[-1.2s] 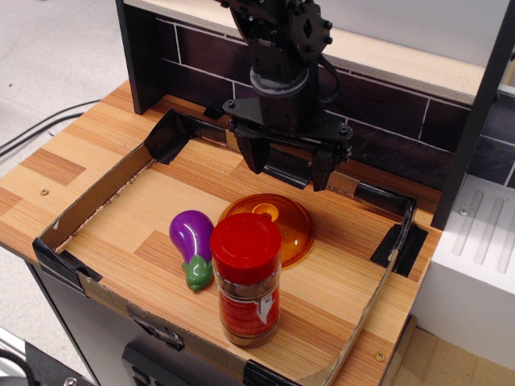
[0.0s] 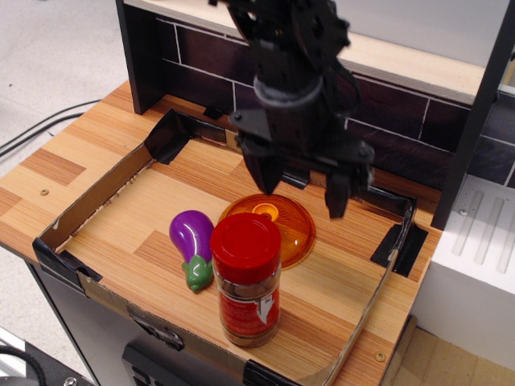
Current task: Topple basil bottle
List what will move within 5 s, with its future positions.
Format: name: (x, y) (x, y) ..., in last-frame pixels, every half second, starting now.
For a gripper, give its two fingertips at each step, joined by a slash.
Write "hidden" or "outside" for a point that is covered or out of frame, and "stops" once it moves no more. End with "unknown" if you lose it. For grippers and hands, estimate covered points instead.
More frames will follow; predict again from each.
basil bottle with red cap: (248, 281) (242, 285) (236, 288) (229, 290) (222, 292) (223, 291) (238, 285) (269, 289) (288, 298) (301, 305) (320, 309)
black robot gripper: (268, 192)/(336, 216) (248, 212)/(315, 240) (227, 231)/(293, 263) (202, 244)/(267, 282) (175, 253)/(238, 298) (170, 257)/(233, 301) (190, 254)/(258, 281) (224, 253)/(300, 275) (253, 255)/(330, 278) (280, 253)/(353, 273) (307, 261)/(372, 281)

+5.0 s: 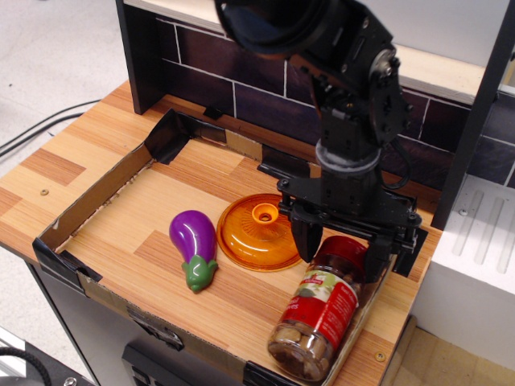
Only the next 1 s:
black robot gripper: (307, 261)/(372, 281) (309, 247)/(378, 271) (310, 240)/(382, 265)

